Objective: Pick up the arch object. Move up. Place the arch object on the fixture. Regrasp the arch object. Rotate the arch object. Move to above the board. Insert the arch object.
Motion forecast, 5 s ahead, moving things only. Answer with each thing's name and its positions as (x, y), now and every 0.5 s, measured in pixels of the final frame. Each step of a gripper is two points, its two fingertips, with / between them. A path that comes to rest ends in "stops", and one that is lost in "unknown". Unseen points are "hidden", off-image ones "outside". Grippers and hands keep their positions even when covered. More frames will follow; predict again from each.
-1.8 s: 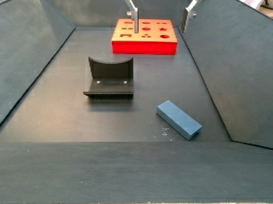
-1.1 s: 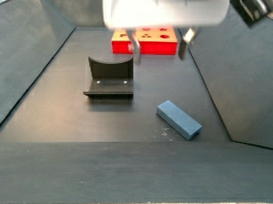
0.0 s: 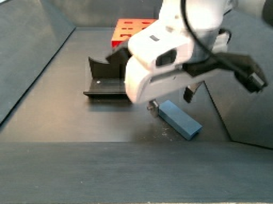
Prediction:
blue arch block: (179, 120) (179, 120) (178, 120) (178, 119) (182, 110) (189, 92) (196, 72) (178, 49) (152, 34) (132, 30) (114, 27)
gripper: (156, 114)/(184, 102) (160, 118)/(177, 110) (161, 116)/(173, 110) (162, 116)/(175, 111) (163, 106)/(177, 101) (165, 92)/(180, 87) (170, 70)/(186, 65) (161, 45)/(178, 42) (140, 31)/(156, 31) (127, 26)/(142, 26) (107, 21)/(124, 22)

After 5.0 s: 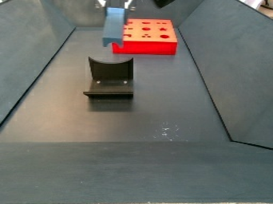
blue arch block: (114, 27) (111, 28) (110, 35) (111, 62) (110, 72) stops
gripper: (107, 21)/(124, 22) (101, 18)/(117, 19) (102, 29)/(118, 29) (103, 58)/(117, 57) (103, 65)/(117, 65) (94, 63)/(124, 62) (89, 42)/(123, 41) (87, 17)/(123, 16) (90, 6)/(125, 4) (90, 8)/(125, 5) (90, 9)/(126, 6)

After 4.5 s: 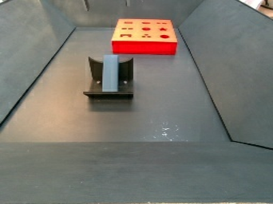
gripper: (90, 8)/(125, 5) (90, 9)/(126, 6) (90, 8)/(128, 6) (92, 6)/(130, 5) (93, 6)/(132, 3) (92, 6)/(131, 3) (91, 5)/(130, 3) (93, 20)/(130, 18) (96, 44)/(130, 41) (98, 61)/(129, 59) (98, 71)/(128, 68)

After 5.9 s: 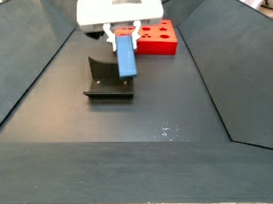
blue arch block: (126, 57) (139, 37) (154, 16) (172, 7) (180, 5) (173, 8) (172, 10) (176, 10) (178, 11) stops
gripper: (119, 53)/(134, 51) (131, 34)/(147, 33) (144, 10)/(162, 9) outside outside outside outside outside outside outside outside

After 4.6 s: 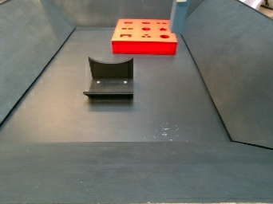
blue arch block: (179, 11) (178, 11) (179, 11) (178, 10) (178, 10) (177, 18) (175, 33) (173, 49) (171, 60) (169, 66) (168, 69)
gripper: outside outside outside outside outside (186, 4)/(169, 4) (182, 29)/(166, 29) (179, 46)/(164, 46) (177, 57)/(162, 57) (183, 63)/(153, 62) (187, 48)/(154, 47)

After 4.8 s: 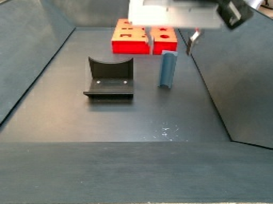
gripper: (185, 55)/(153, 54) (188, 41)/(155, 42) (186, 40)/(157, 45) (181, 38)/(162, 47) (177, 37)/(167, 49) (171, 36)/(173, 50) (166, 36)/(179, 50) (161, 37)/(184, 49) (158, 38)/(188, 47) (156, 40)/(189, 45) (155, 42)/(189, 43)

